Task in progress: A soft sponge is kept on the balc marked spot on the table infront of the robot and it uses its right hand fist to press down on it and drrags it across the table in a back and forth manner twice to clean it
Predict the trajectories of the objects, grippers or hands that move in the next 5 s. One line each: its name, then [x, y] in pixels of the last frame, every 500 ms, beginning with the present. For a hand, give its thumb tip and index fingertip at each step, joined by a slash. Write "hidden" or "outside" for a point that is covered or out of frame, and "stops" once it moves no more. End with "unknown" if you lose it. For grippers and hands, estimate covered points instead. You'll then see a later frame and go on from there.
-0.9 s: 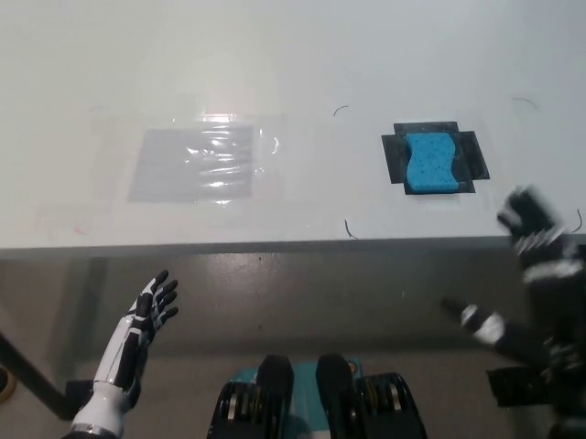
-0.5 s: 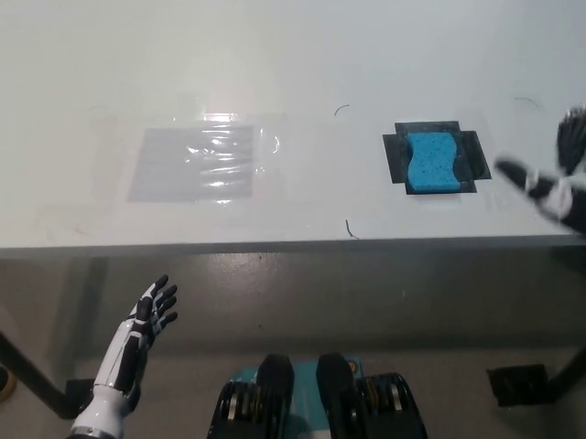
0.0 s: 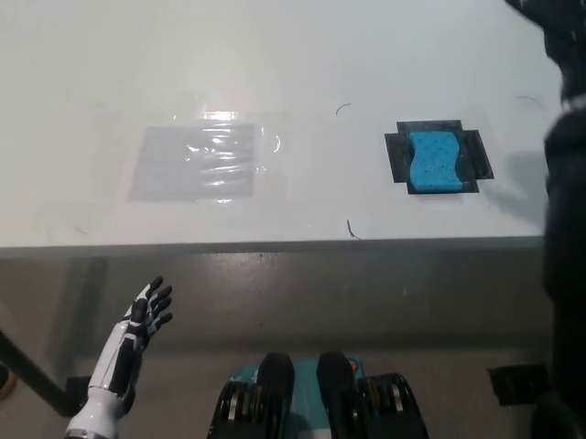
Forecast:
blue sponge: [435, 162] [435, 162] [435, 162] [435, 163] [435, 166] [395, 172] [339, 184] [336, 186] [431, 177] [493, 174] [499, 174]
left robot hand: [141, 300]/[160, 278] [141, 303]/[161, 281] [146, 317]/[167, 293] [147, 326]/[167, 301] [151, 320]/[172, 294] [151, 314]/[173, 289] [151, 311]/[174, 285] [149, 311]/[173, 285] [141, 312]/[164, 286] [133, 313]/[157, 286] [131, 313]/[154, 286]
right robot hand: [504, 0]/[568, 0] [421, 0]/[467, 0] [383, 61]/[435, 62] [397, 130]/[431, 128] [405, 142]/[437, 140] [356, 147]/[404, 146] [293, 161]/[349, 157] [290, 166]/[340, 160] [394, 160]/[430, 153] [457, 152]/[486, 138] [460, 143]/[503, 148]

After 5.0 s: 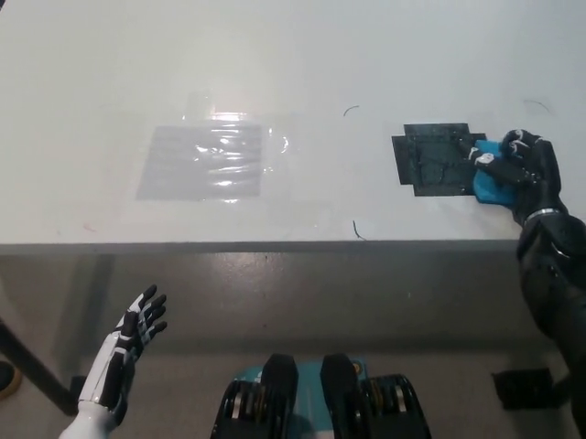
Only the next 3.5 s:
blue sponge: [499, 174] [442, 173] [403, 176] [407, 177] [414, 166] stops
left robot hand: [131, 313]/[154, 286] [131, 312]/[154, 285] [131, 312]/[154, 285] [130, 313]/[153, 286] [132, 319]/[154, 294] [133, 321]/[154, 298] [134, 323]/[155, 302] [133, 308]/[155, 285]
right robot hand: [460, 143]/[503, 148] [412, 154]/[452, 148] [363, 149]/[412, 151] [364, 155]/[396, 143] [377, 112]/[439, 46] [396, 84]/[470, 0] [411, 228]/[487, 116] [403, 317]/[467, 225]

